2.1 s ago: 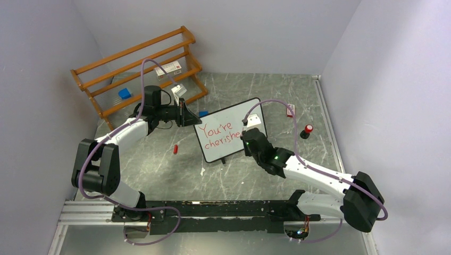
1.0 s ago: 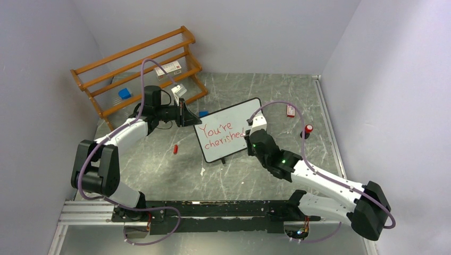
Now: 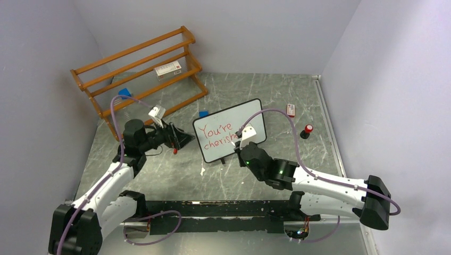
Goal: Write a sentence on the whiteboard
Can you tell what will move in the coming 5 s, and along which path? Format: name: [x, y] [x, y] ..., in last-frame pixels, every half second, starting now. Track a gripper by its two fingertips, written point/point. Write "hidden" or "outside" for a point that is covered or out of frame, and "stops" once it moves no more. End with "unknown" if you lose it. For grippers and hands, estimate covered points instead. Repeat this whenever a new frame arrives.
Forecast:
white marker pen: [237, 149] [233, 151] [229, 153] [227, 154] [226, 156] [224, 156] [223, 156] hidden hidden hidden hidden
robot's left gripper: [183, 131]/[194, 136] [193, 144]/[200, 149] [199, 144]/[205, 146] [204, 141]/[206, 142] stops
robot's right gripper: [237, 148]/[238, 147] [233, 150]/[235, 150] [229, 153]/[231, 153] [227, 156]/[229, 155] [230, 157]/[232, 156] [229, 157]/[231, 156] [227, 156]/[229, 155] stops

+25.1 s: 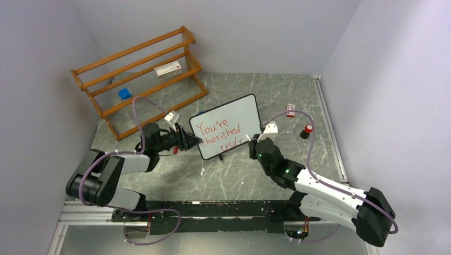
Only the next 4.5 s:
white marker pen: [251, 142] [253, 143] [254, 144] [254, 144] [254, 144] [254, 144] [254, 144] [252, 144] [247, 144] [239, 141]
red marker cap: [175, 149] [175, 149] [175, 149] [175, 149] [175, 149] [175, 149] [175, 149] [176, 144] [176, 130] [181, 126]
robot's left gripper: [198, 138]/[201, 140] [177, 124]/[191, 127] [160, 137]/[177, 135] [164, 150]/[178, 149] [171, 149]/[178, 149] [174, 150]/[178, 150] [175, 151]/[177, 152] [174, 147]/[175, 147] [172, 133]/[174, 134] [179, 126]/[180, 127]
robot's right gripper: [250, 141]/[252, 141] [253, 142]/[255, 141] [254, 144]/[255, 144] [254, 144]/[255, 144] [253, 145]/[255, 144] [253, 145]/[255, 144] [253, 145]/[255, 144] [252, 145]/[254, 145] [246, 145]/[248, 144] [239, 142]/[240, 141]

